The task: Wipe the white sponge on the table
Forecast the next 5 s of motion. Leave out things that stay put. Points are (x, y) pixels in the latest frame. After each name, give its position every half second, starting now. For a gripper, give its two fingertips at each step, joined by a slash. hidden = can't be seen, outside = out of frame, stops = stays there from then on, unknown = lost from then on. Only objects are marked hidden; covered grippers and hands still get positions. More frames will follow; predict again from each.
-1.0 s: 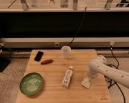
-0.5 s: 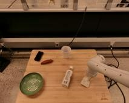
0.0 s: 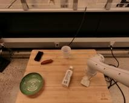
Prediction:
white sponge: (85, 81) (85, 80) (85, 80) (84, 79) (84, 79) (83, 78) (83, 78) (82, 77) (81, 77) (80, 77) (79, 77)
robot's right gripper: (88, 78)/(87, 78) (87, 78)/(86, 77) (86, 77)/(86, 76) (86, 77)/(86, 76) (86, 76)/(85, 76) (86, 76)/(85, 75) (86, 75)/(85, 75) (84, 75)/(83, 75) (83, 75)/(82, 74) stops

